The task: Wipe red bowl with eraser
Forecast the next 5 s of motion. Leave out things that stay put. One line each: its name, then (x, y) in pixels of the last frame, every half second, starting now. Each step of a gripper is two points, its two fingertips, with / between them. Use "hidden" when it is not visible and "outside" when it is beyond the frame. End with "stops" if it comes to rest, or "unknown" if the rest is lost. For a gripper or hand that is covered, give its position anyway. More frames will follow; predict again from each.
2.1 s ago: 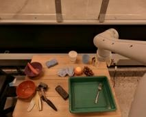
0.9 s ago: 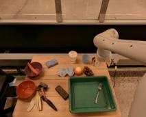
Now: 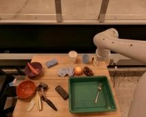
robot's right gripper: (96, 66)/(109, 64) (87, 67)/(99, 65) (74, 71)/(85, 66) (65, 77)/(75, 71) (64, 78)/(75, 71) (57, 84)/(67, 76) (60, 87)/(69, 80) (57, 90)/(66, 82) (57, 91)/(66, 83) (57, 92)/(66, 85) (58, 93)/(63, 88)

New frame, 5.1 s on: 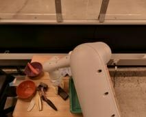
black eraser: (62, 93) (62, 85) (58, 77) (45, 75) (39, 75) (34, 78) (28, 82) (29, 85) (30, 87) (32, 84) (31, 84)
red bowl: (26, 89) (26, 89) (26, 89) (26, 89) (26, 89) (26, 89) (26, 89) (26, 89) (27, 89) (30, 89) (31, 89)
robot's right gripper: (58, 93)/(62, 89) (61, 85)/(61, 85) (57, 74)/(58, 74) (42, 71)/(42, 70) (36, 73)/(37, 72) (32, 75)/(33, 74) (23, 81)/(24, 80) (25, 84)/(25, 83) (25, 86)/(26, 85) (30, 83)/(30, 82) (26, 82)/(27, 81)

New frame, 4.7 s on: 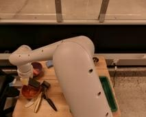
black eraser: (33, 83) (30, 85) (33, 88) (32, 89) (29, 90) (28, 89) (26, 88) (28, 91) (30, 88) (28, 90) (31, 89)
robot's right gripper: (30, 81)/(30, 81) (26, 83)/(26, 82) (29, 87)/(30, 86) (26, 85)/(26, 84) (23, 87)/(23, 86) (29, 90)/(30, 89) (24, 87)/(24, 86) (23, 90)/(24, 89) (26, 88)/(27, 87) (25, 88)/(25, 87) (26, 90)/(27, 89)

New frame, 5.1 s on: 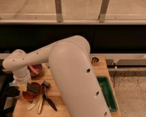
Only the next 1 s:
robot's right gripper: (28, 88)/(28, 87) (27, 84)/(27, 83) (28, 90)/(29, 89)

